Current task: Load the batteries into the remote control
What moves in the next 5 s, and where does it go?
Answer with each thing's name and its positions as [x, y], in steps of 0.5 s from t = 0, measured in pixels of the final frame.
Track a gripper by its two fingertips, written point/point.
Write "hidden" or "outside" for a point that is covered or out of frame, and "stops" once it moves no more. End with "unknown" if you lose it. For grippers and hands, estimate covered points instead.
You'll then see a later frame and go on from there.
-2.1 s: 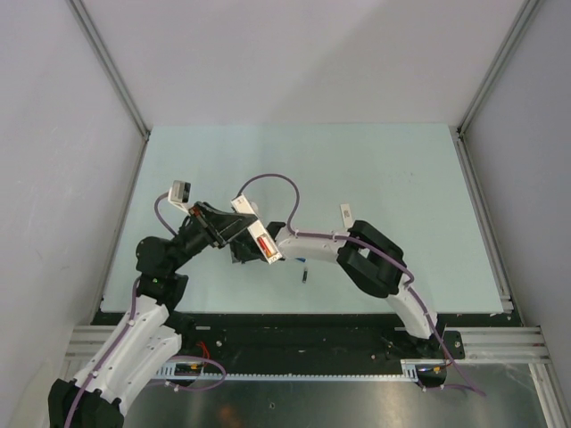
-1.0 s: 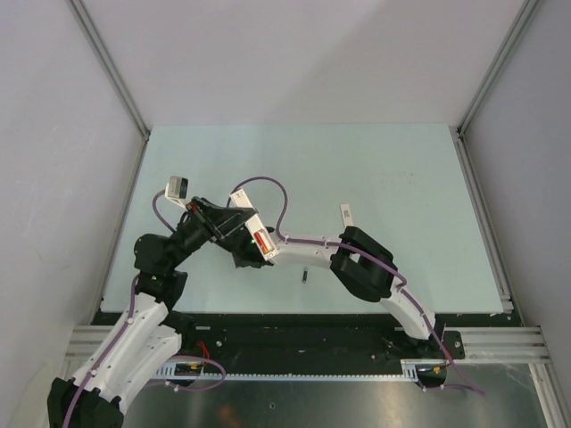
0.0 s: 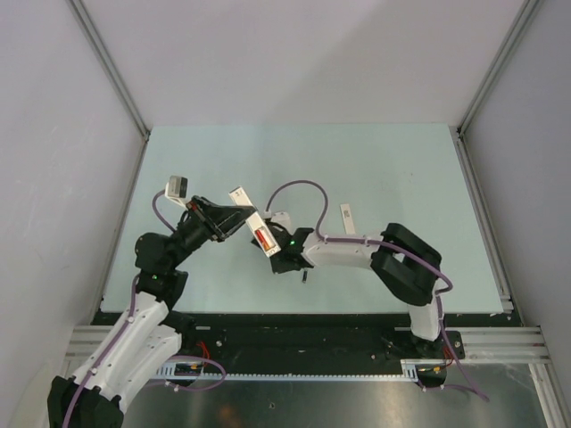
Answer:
white remote control: [254, 222] [263, 230] [276, 238] stops
robot's left gripper: [255, 207]/[254, 206] [262, 217]/[262, 215] [275, 229]/[277, 226] stops
robot's right gripper: [281, 265]/[281, 265] [319, 240]/[319, 240] [319, 249]/[319, 249] [300, 254]/[300, 254] [293, 254]/[293, 254] [293, 256]/[293, 256] [293, 254]/[293, 254] [292, 252]/[292, 252] [291, 252]/[294, 251] [289, 250]/[297, 246] [285, 239]/[298, 234]

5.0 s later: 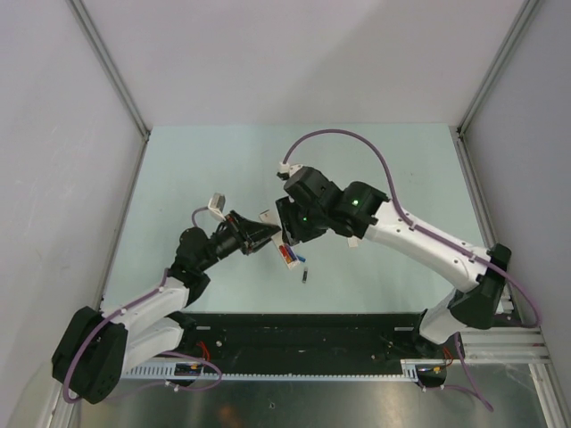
robot's right gripper: [285, 238]/[298, 233] [295, 257]/[314, 247] [296, 268]/[306, 254] [293, 267]/[302, 254] [293, 266]/[301, 254] [291, 265]/[298, 254] [290, 264]/[296, 254] [288, 263]/[296, 252] [291, 263]/[300, 251] [288, 261]/[298, 250] [283, 259]/[291, 253]

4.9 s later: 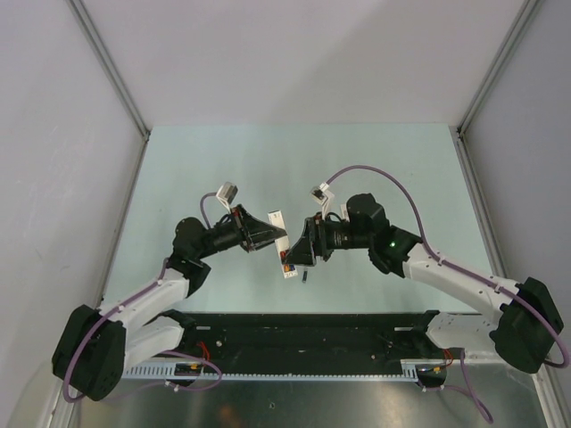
white remote control: [283, 244] [282, 243] [285, 243] [280, 245] [279, 243] [282, 240] [284, 236] [289, 232] [296, 229] [304, 224] [303, 221]
robot's left gripper: [286, 233]/[286, 231] [285, 232]/[285, 230] [287, 233]/[287, 231] [277, 238]/[278, 236] [280, 231]/[282, 228] [284, 229]/[285, 227] [285, 227]/[286, 224] [288, 223]/[290, 219] [283, 213]/[285, 207] [271, 216]/[273, 210] [263, 220]/[272, 223]
robot's right gripper: [283, 259]/[292, 253] [282, 257]/[292, 251] [296, 239]/[308, 230] [302, 244]/[327, 235] [279, 256]/[306, 241] [280, 252]/[301, 239] [284, 249]/[295, 243] [289, 245]/[297, 240] [296, 243]/[304, 238] [306, 237]/[314, 233] [302, 234]/[310, 231]

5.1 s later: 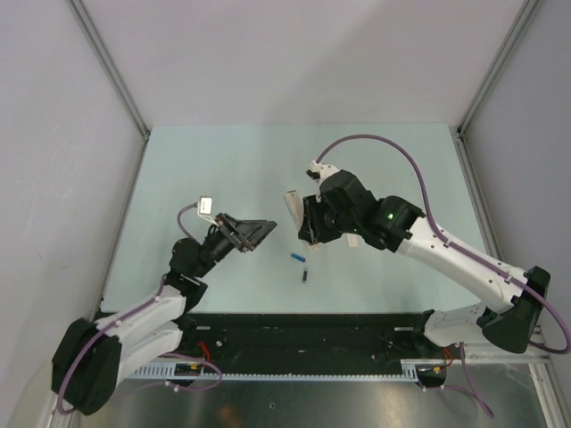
white remote control: [302, 220] [309, 214] [314, 215] [321, 212] [330, 212] [334, 213] [334, 209] [323, 215] [318, 216] [314, 217] [310, 219]
robot's left gripper: [266, 221]/[275, 221] [295, 223]/[295, 216] [299, 213]/[295, 211] [307, 169]/[296, 156] [305, 176]/[298, 164] [302, 196]/[299, 186] [320, 210]/[317, 203] [313, 226]/[310, 223] [314, 213]/[313, 213] [312, 209]/[310, 210] [312, 209]/[309, 210]
robot's right gripper: [301, 234]/[310, 231] [307, 227]/[315, 225] [312, 228]/[320, 226] [320, 227]/[328, 225] [329, 225]/[338, 223] [332, 227]/[341, 224] [333, 222]/[342, 220] [322, 228]/[330, 226] [316, 230]/[323, 229] [313, 229]/[320, 228] [309, 232]/[316, 231]

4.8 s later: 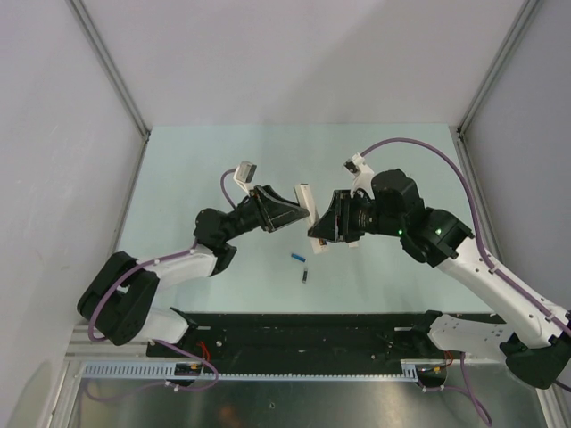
white remote control: [310, 218] [308, 221] [306, 215] [306, 215] [306, 216] [307, 217] [305, 221] [296, 226] [275, 237] [283, 227] [284, 225]
blue-purple battery: [322, 235] [319, 238] [317, 235] [317, 235] [317, 236] [317, 237] [316, 241] [307, 244] [287, 254] [294, 244] [295, 242]
robot's left gripper: [312, 209]/[309, 210] [311, 207]/[306, 209] [307, 208]/[303, 211] [306, 209]/[303, 211] [307, 210]/[304, 211] [307, 210]/[305, 212] [306, 214]/[304, 216] [294, 218]/[292, 220] [274, 229]/[270, 233] [283, 218]/[280, 219] [284, 214]/[282, 216]
robot's right gripper: [310, 231]/[317, 230] [307, 233]/[313, 233] [306, 229]/[310, 228] [305, 229]/[310, 229] [305, 230]/[310, 229] [306, 231]/[311, 230] [305, 233]/[318, 231] [325, 216]/[344, 214] [321, 221]/[342, 219] [296, 242]/[312, 234] [286, 240]/[299, 234]

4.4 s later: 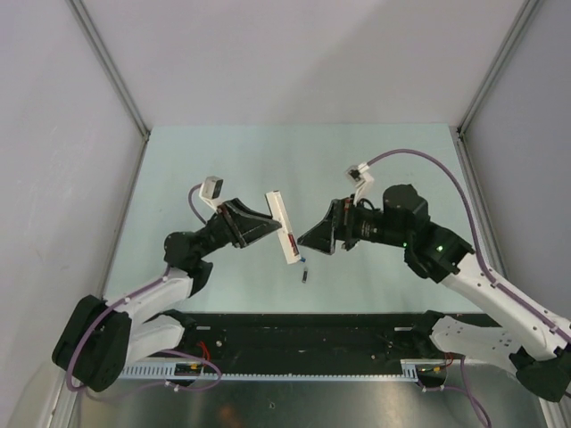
white remote control: [283, 227] [284, 225] [285, 223] [287, 221] [289, 223] [288, 224] [287, 227] [284, 232] [277, 243] [270, 254] [270, 255]
blue-purple battery: [294, 244] [295, 242] [296, 240] [298, 239] [300, 241] [299, 242] [298, 244] [297, 248] [290, 260] [284, 271] [284, 272]
robot's left gripper: [282, 219]/[280, 221] [284, 214]/[282, 216] [284, 212]/[282, 214] [287, 211]/[282, 212] [287, 208]/[282, 210] [288, 210]/[286, 210] [289, 210]/[286, 211] [280, 216]/[277, 218] [269, 232]/[265, 236] [269, 237]/[265, 241] [269, 238]/[265, 242]
robot's right gripper: [299, 238]/[316, 231] [287, 240]/[300, 234] [286, 238]/[291, 235] [291, 237]/[296, 234] [293, 241]/[299, 238] [291, 242]/[297, 239] [287, 243]/[302, 234] [318, 212]/[339, 206] [333, 238]/[356, 235] [339, 235]/[358, 234] [341, 236]/[354, 235]

